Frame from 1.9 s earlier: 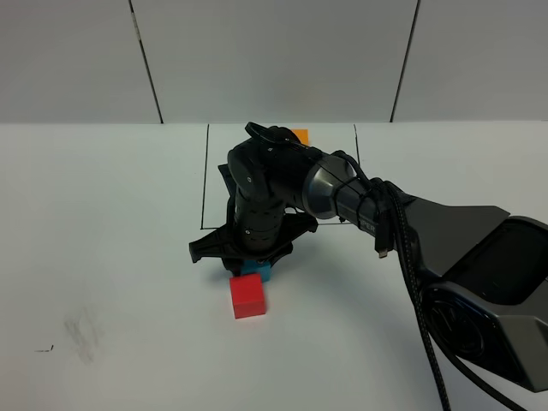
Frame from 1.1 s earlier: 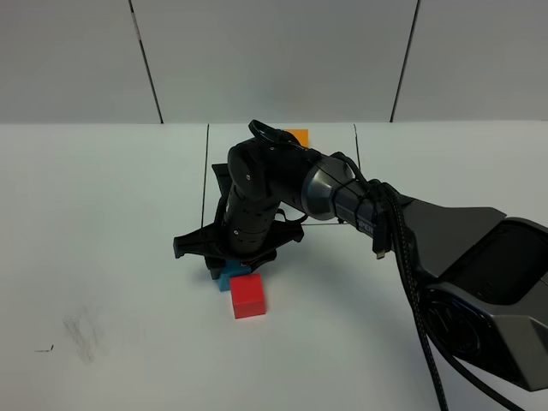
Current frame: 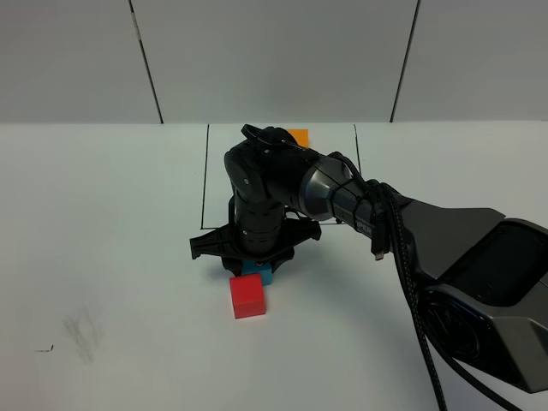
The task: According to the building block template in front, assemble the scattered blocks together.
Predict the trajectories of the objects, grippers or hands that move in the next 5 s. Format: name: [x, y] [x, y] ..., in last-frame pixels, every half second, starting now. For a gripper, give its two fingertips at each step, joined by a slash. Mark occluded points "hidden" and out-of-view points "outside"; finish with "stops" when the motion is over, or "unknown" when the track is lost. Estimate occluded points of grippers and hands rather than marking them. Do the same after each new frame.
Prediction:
blue cube: [257, 266] [250, 273] [245, 278] [242, 279] [236, 278] stops
red cube: [247, 295] [248, 301] [247, 306] [245, 308] [241, 306] stops
black gripper: [238, 274]/[275, 269] [232, 280]/[269, 275] [226, 286]/[263, 280] [223, 289]/[260, 283] [217, 289]/[254, 282] [193, 287]/[267, 268] outside outside outside outside outside

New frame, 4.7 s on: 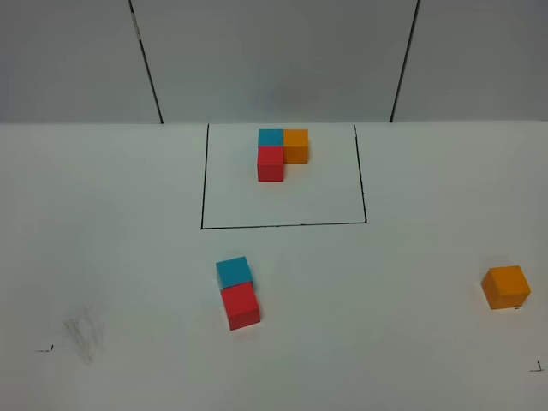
black gripper: outside outside outside outside outside [545, 266]/[546, 257] [534, 293]/[546, 282] [519, 294]/[546, 283] [483, 301]/[546, 288] [477, 294]/[546, 284] [472, 300]/[543, 289]

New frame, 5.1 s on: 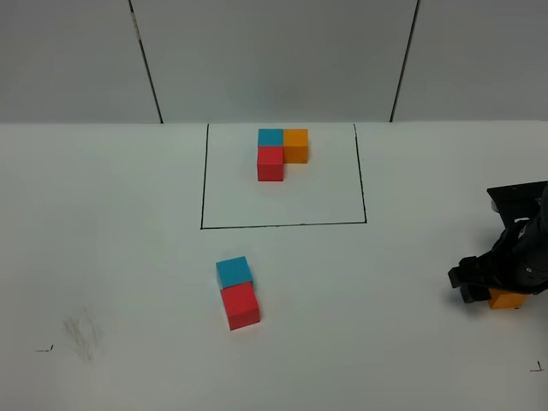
orange cube: [506, 287] [499, 289] [501, 289] [496, 281] [472, 261] [451, 247] [440, 255] [395, 252] [357, 250] [320, 248] [292, 248]
black gripper: [471, 301]/[543, 290] [481, 301]/[525, 295] [483, 301]/[526, 295] [480, 295]/[519, 285] [459, 276]/[489, 260] [444, 264]/[463, 240] [441, 275]/[447, 244] [399, 273]/[398, 239] [362, 270]/[360, 237] [326, 267]/[322, 235] [298, 268]/[291, 235]

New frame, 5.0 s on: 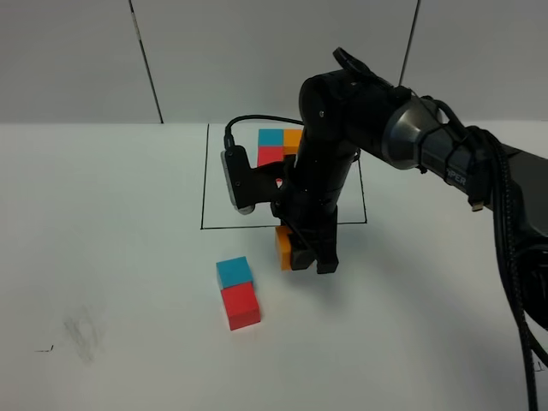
orange cube: [293, 247] [284, 254] [273, 261] [271, 270] [265, 263] [265, 266] [266, 268] [265, 270] [263, 272] stops
black gripper: [299, 267]/[292, 235] [290, 273]/[282, 240] [279, 279]/[270, 247] [277, 287]/[266, 256] [270, 279]/[261, 248] [271, 282]/[262, 251] [272, 285]/[263, 254] [271, 288]/[262, 256] [268, 290]/[260, 258] stops

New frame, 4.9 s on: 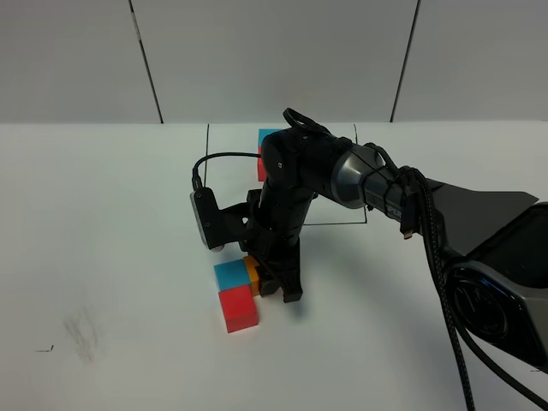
black gripper: [266, 294]/[259, 261] [266, 296]/[259, 263] [265, 295]/[258, 262] [264, 296]/[258, 262] [264, 297]/[262, 256] [285, 294]/[278, 244] [292, 272]/[289, 223] [301, 222]/[306, 176] [304, 192]/[324, 149] [324, 216]/[367, 172] [329, 234]/[396, 192]

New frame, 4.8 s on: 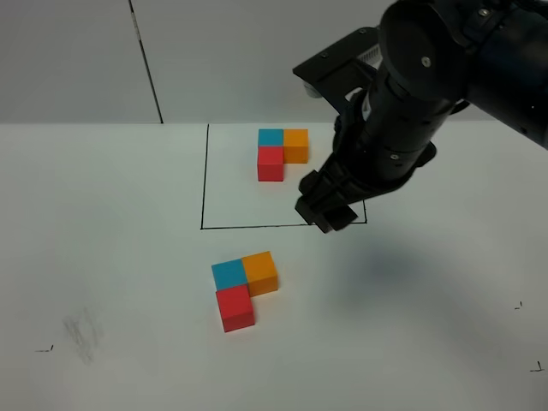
black gripper: [335, 229]/[390, 183] [322, 239]/[403, 201] [278, 269]/[359, 234] [241, 293]/[315, 261] [230, 302]/[303, 270] [218, 310]/[290, 279] [209, 311]/[281, 281] [207, 306]/[279, 278] [212, 307]/[281, 280] [212, 310]/[281, 282] [218, 325]/[282, 298]

